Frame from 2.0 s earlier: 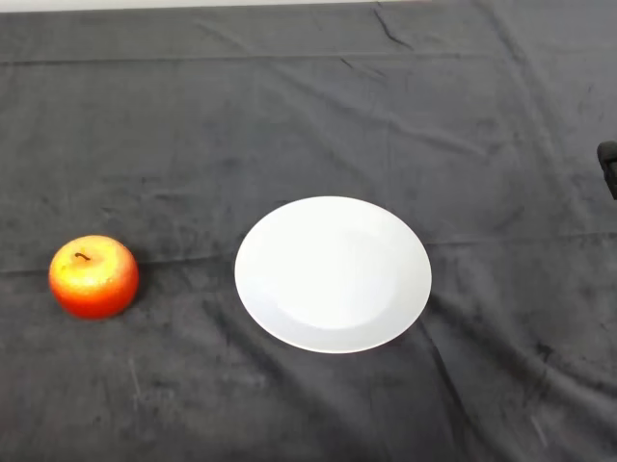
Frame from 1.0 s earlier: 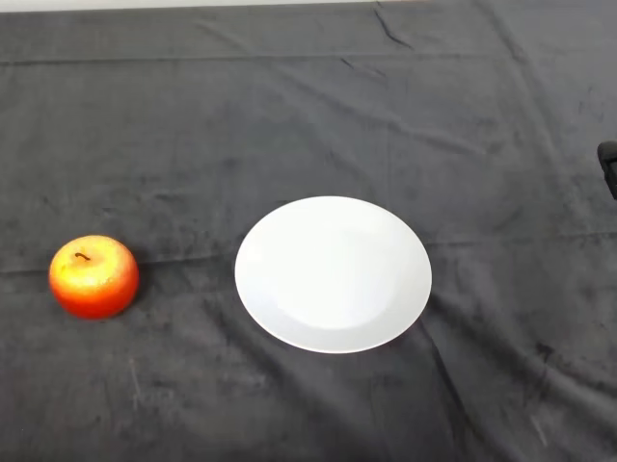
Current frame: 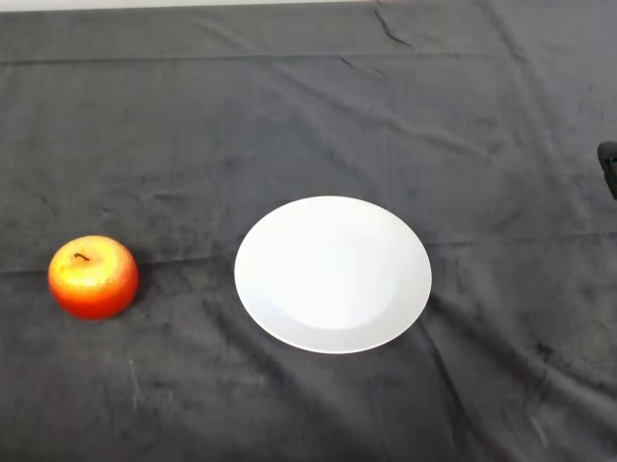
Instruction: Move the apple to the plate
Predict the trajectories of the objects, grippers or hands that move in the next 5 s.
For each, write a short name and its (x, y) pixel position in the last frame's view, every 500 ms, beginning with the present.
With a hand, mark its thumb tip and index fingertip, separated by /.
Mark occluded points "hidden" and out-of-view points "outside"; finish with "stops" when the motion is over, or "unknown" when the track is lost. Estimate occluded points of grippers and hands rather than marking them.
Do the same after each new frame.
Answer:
red and yellow apple: (94, 277) (94, 277) (94, 277) (94, 277) (94, 277) (94, 277) (99, 272) (114, 269) (126, 270) (163, 214) (236, 204)
left robot hand: outside outside outside (24, 368)/(0, 207) (70, 354)/(0, 190) (112, 357)/(54, 183) (146, 331)/(96, 148) (163, 335)/(119, 150) (170, 314)/(177, 229) (196, 267)/(215, 176) (270, 256)/(297, 168)

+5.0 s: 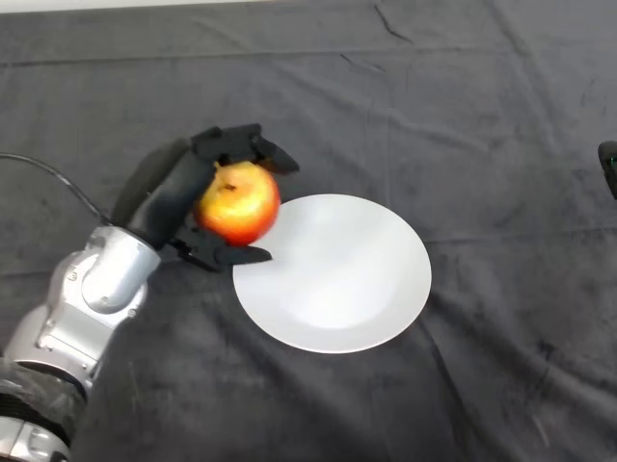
red and yellow apple: (236, 204) (288, 233) (311, 265) (322, 281) (314, 270) stops
left robot hand: (270, 256)/(297, 168) (317, 288)/(353, 204) (335, 320)/(376, 241) (342, 337)/(387, 260) (337, 335)/(379, 172) (294, 328)/(341, 137) (210, 261)/(212, 41) (115, 186)/(43, 0) outside outside outside

